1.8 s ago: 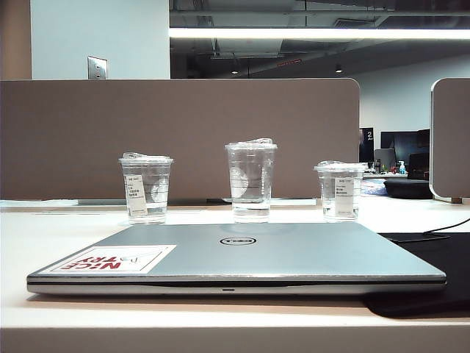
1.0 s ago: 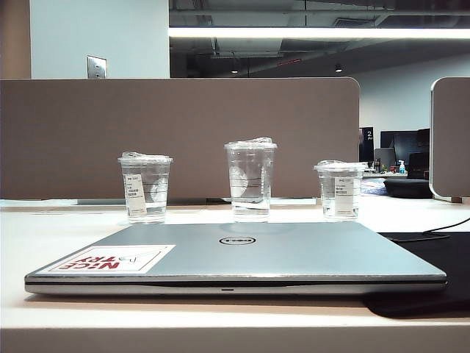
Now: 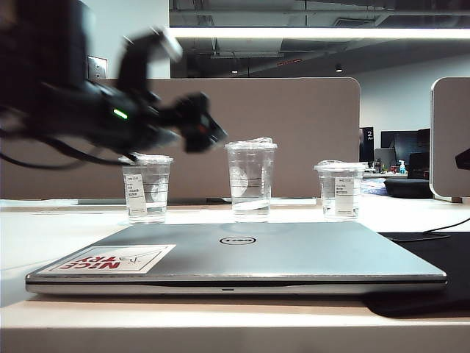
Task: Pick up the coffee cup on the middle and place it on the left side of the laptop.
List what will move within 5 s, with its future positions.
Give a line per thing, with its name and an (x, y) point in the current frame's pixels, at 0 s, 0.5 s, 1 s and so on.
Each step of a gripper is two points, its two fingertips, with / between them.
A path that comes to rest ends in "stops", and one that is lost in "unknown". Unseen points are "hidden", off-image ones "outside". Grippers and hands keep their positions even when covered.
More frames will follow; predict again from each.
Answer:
tall clear plastic lidded cup: (250, 181) (250, 181) (251, 181) (257, 180) (260, 179) (259, 179) (264, 179) (267, 178) stops
robot's left gripper: (182, 138)/(226, 136) (226, 188)/(266, 185) (234, 198)/(273, 195) (239, 198)/(277, 194) (238, 200)/(272, 196) (237, 189)/(261, 187) (249, 180)/(269, 179) (258, 189)/(275, 189) (258, 187)/(275, 188) (264, 179)/(281, 177) (265, 189)/(283, 189)
robot's right gripper: (460, 164)/(460, 164) (460, 165)/(460, 165) (459, 176)/(459, 176) (459, 176)/(459, 176) (459, 176)/(459, 176) (460, 176)/(460, 176) (460, 188)/(460, 188) (460, 191)/(460, 191) (460, 197)/(460, 197) stops

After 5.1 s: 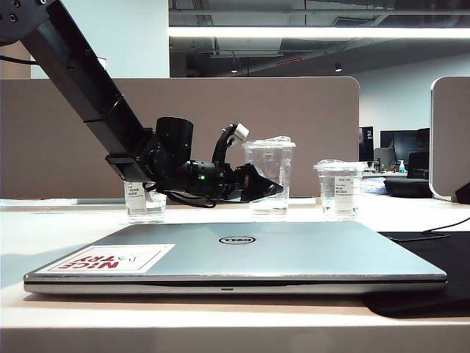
tall clear plastic lidded cup: (269, 178) (267, 174) (257, 150) (259, 121) (255, 95) (229, 101) (154, 101) (82, 130) (46, 169) (48, 183) (54, 190)
robot's left gripper: (265, 189)/(283, 189) (270, 188)/(280, 188) (260, 157)/(269, 155) (263, 130)/(271, 126) (257, 109)/(264, 103) (231, 117)/(238, 110) (154, 119)/(162, 112) (86, 145)/(98, 139) (46, 177)/(68, 176) (47, 198)/(70, 196) (45, 195)/(79, 192)
robot's right gripper: (459, 197)/(459, 197) (459, 197)/(459, 197) (459, 194)/(459, 194) (459, 177)/(459, 177) (446, 171)/(446, 171) (446, 169)/(446, 169) (436, 169)/(436, 169) (415, 169)/(415, 169) (385, 185)/(385, 185) (385, 185)/(385, 185) (385, 189)/(385, 189)

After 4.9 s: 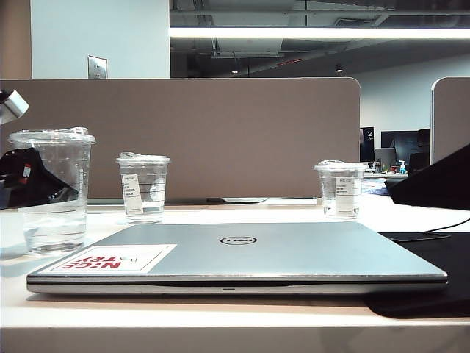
robot's left gripper: (42, 197)/(78, 193) (31, 183)/(67, 174) outside/(38, 141) outside outside outside outside outside outside outside outside
robot's right gripper: (385, 189)/(385, 189) (385, 176)/(385, 176) (387, 148)/(387, 148) (407, 128)/(407, 128) outside outside stops

